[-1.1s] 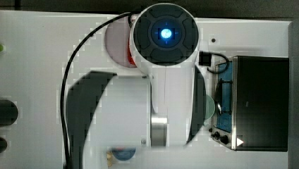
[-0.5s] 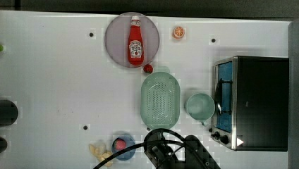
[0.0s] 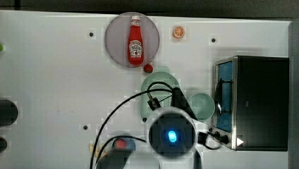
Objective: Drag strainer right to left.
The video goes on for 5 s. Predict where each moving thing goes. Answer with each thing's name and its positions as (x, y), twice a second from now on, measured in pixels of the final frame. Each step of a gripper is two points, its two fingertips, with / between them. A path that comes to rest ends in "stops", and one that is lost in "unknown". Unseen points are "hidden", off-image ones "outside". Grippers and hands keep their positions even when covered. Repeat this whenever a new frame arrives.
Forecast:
green oval strainer: (160, 99) (160, 99) (160, 99) (157, 98) (151, 96) (143, 94) (124, 93) (116, 94) (98, 91) (82, 91) (72, 91)
gripper: (169, 134)/(156, 109) (160, 124)/(155, 103) (152, 109)/(149, 89) (145, 115)/(144, 97) (138, 112)/(136, 93) (128, 109)/(128, 91) (111, 110)/(111, 91) (103, 107)/(104, 89) (86, 105)/(88, 87) (69, 107)/(70, 88) (56, 109)/(57, 90)

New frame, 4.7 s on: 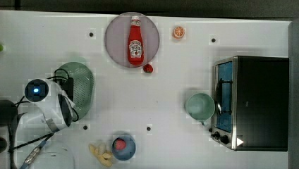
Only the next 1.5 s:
green oval strainer: (75, 91) (70, 92) (65, 93) (63, 94)
gripper: (63, 107)/(63, 88) (53, 107)/(54, 89) (55, 113)/(56, 94) (62, 100)/(56, 79)

